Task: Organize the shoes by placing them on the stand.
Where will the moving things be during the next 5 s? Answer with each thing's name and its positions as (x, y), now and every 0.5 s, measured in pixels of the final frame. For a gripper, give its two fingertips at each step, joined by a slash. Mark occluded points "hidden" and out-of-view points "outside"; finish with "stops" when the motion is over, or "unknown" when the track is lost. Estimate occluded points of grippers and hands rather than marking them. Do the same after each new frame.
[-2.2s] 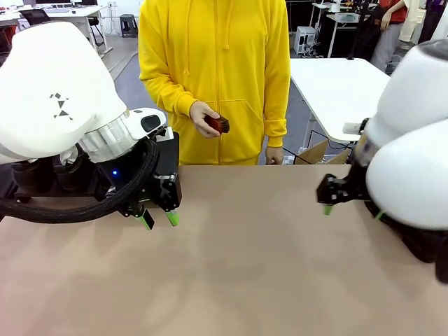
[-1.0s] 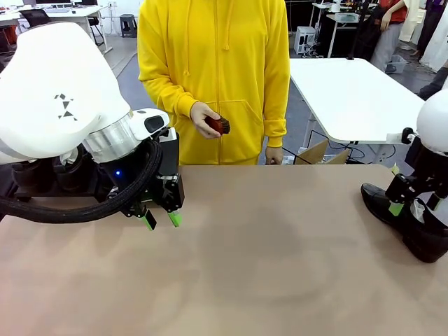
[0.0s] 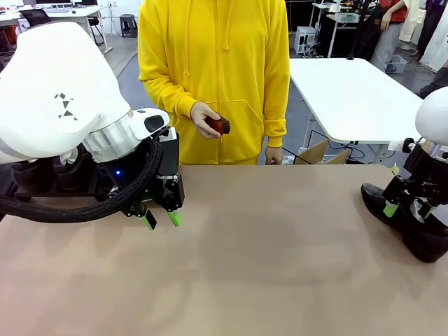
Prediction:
black leather shoe: (407, 223) (407, 223) (407, 223) (407, 223) (407, 223) (403, 205) (339, 192) (293, 200) (272, 239) (270, 254) (270, 254)
robot's right gripper: (418, 217)/(386, 215) (413, 220)/(382, 218) (406, 223)/(378, 222) (405, 228)/(392, 229) (404, 230)/(403, 230) (398, 210)/(396, 210) (342, 170)/(341, 169) (268, 210)/(266, 210) (260, 244)/(259, 244) (270, 257)/(257, 256) (279, 247)/(246, 245)

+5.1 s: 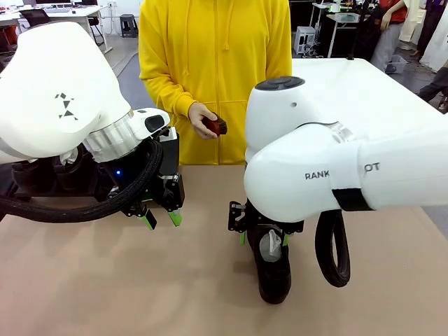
black leather shoe: (270, 254) (270, 254) (270, 254) (270, 254) (270, 254) (270, 254) (270, 254) (270, 254) (270, 254) (267, 250) (261, 244)
robot's left gripper: (178, 222)/(155, 225) (178, 222)/(155, 225) (178, 222)/(155, 225) (179, 223)/(156, 226) (209, 241)/(184, 246) (235, 236)/(211, 241) (260, 245)/(236, 244) (268, 251)/(245, 251) (264, 263)/(250, 263) (260, 262)/(258, 262) (249, 248)/(247, 248)
robot's right gripper: (281, 244)/(244, 241) (283, 246)/(243, 243) (283, 246)/(243, 243) (313, 212)/(272, 205) (388, 205)/(347, 187) stops

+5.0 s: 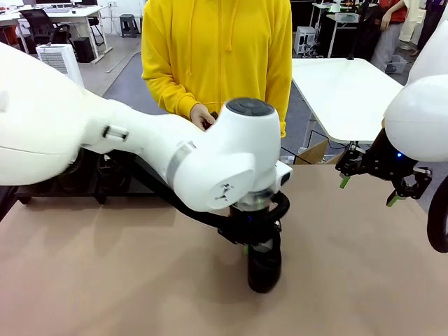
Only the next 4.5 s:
black leather shoe: (261, 244) (193, 178) (173, 165) (152, 152) (148, 152) stops
robot's left gripper: (249, 248)/(247, 248) (186, 187)/(184, 187) (140, 153)/(139, 153) (134, 153)/(133, 153) (139, 154)/(138, 154) (145, 151)/(131, 152) (150, 149)/(133, 150) (143, 150)/(125, 152) stops

